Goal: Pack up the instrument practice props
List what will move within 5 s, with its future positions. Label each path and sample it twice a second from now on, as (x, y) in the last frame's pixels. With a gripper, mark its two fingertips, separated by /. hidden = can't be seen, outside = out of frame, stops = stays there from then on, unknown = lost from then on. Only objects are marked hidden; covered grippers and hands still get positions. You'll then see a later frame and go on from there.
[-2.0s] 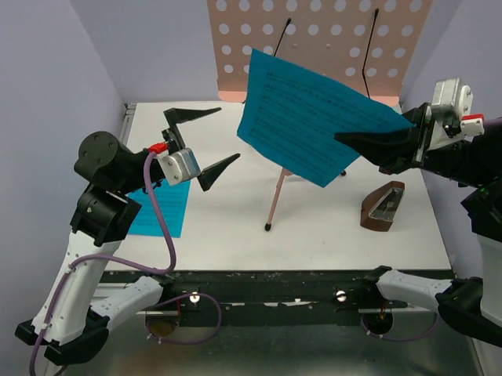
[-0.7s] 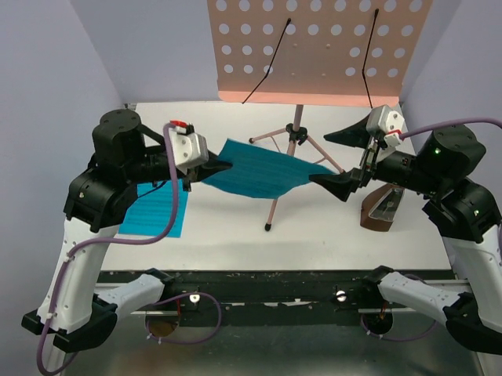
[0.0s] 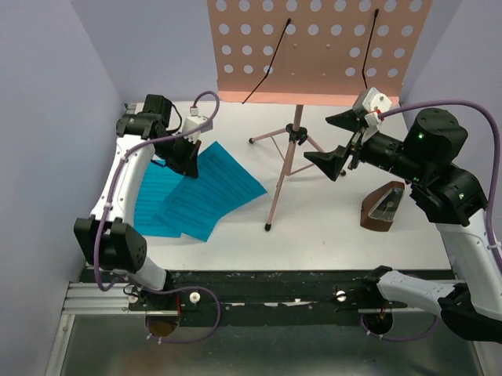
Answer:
blue sheet music page: (209, 190) (169, 188) (159, 197) stops
robot's left gripper: (198, 176)/(198, 176) (161, 172)/(161, 172) (148, 181)/(148, 181) (137, 182)/(144, 184) (122, 181)/(146, 187) (169, 163)/(189, 178) (217, 152)/(230, 169) (239, 132)/(251, 150) (254, 133)/(264, 150) (260, 135)/(270, 150) (254, 148)/(263, 163)
robot's right gripper: (305, 152)/(325, 119) (304, 143)/(326, 111) (303, 139)/(326, 108) (304, 139)/(327, 108) (310, 145)/(333, 114) (331, 176)/(355, 159) (318, 158)/(327, 157) (308, 137)/(312, 139) (304, 137)/(309, 139) (301, 138)/(303, 137) (300, 140)/(301, 137)

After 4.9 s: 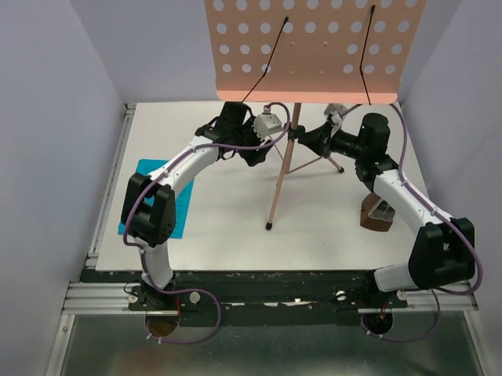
robot's left gripper: (256, 145)/(265, 160) (251, 154)/(260, 170) (238, 152)/(249, 171) (232, 166)/(242, 186) (229, 172)/(239, 192) (229, 172)/(238, 192) (228, 172)/(238, 192) (229, 171)/(238, 191) (228, 173)/(237, 193) (224, 180)/(234, 199) (224, 180)/(233, 199)
robot's right gripper: (300, 139)/(301, 136) (301, 152)/(303, 139) (316, 161)/(332, 147) (311, 144)/(318, 148) (302, 137)/(303, 145) (298, 138)/(298, 142) (298, 140)/(301, 139) (297, 144)/(299, 136) (305, 149)/(314, 129) (311, 166)/(326, 161) (301, 139)/(305, 141)

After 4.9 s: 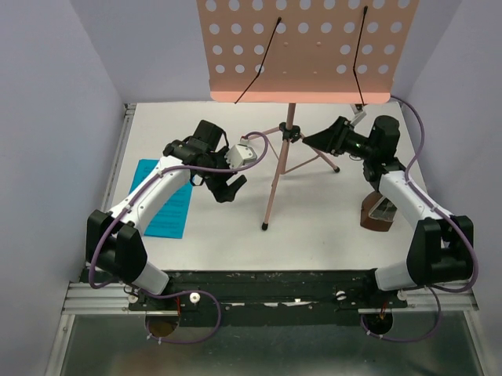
robot's right gripper: (304, 140)/(309, 142) (294, 137)/(297, 138) (293, 137)/(293, 137) (291, 150)/(291, 141) (312, 146)/(330, 128) (299, 147)/(311, 147) (292, 142)/(300, 143) (293, 145)/(297, 144) (306, 145)/(316, 143) (318, 141)/(333, 145) (305, 132)/(317, 138)

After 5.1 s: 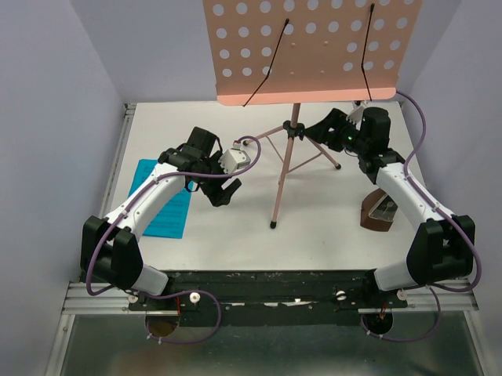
pink tripod music stand: (307, 77) (307, 77) (307, 77) (313, 77) (317, 76) (318, 75) (316, 74) (314, 69) (303, 76) (290, 91) (280, 114)
robot's left gripper: (218, 184)/(229, 203) (218, 184)/(229, 203) (218, 185)/(229, 203) (219, 184)/(230, 202) (223, 177)/(235, 194) (222, 179)/(234, 196) (219, 182)/(230, 199) (229, 161)/(241, 179) (258, 139)/(268, 159) (267, 176)/(269, 180) (251, 201)/(253, 203)
robot's right gripper: (303, 131)/(316, 137) (302, 130)/(314, 136) (299, 133)/(309, 137) (304, 141)/(314, 142) (312, 147)/(327, 145) (305, 122)/(319, 113) (290, 117)/(301, 108) (293, 107)/(297, 104) (289, 112)/(293, 111) (280, 127)/(284, 127) (269, 143)/(273, 144)

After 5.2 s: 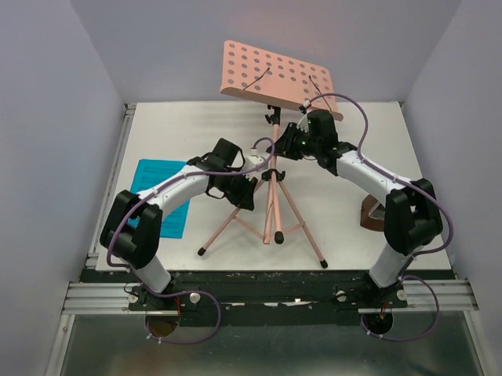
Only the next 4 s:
pink tripod music stand: (276, 124) (277, 145) (280, 147) stops
robot's left gripper: (252, 206)/(254, 208) (257, 209)/(259, 210) (262, 207)/(265, 208) (267, 205)/(269, 205) (273, 202)/(275, 201) (273, 200)/(284, 199) (248, 185)/(264, 187) (231, 184)/(249, 187) (228, 183)/(246, 184)
robot's right gripper: (269, 151)/(272, 152) (271, 168)/(275, 169) (266, 164)/(281, 169) (267, 170)/(286, 176) (282, 185)/(282, 185) (283, 185)/(285, 186) (268, 177)/(289, 181) (264, 185)/(286, 188) (270, 183)/(294, 183)

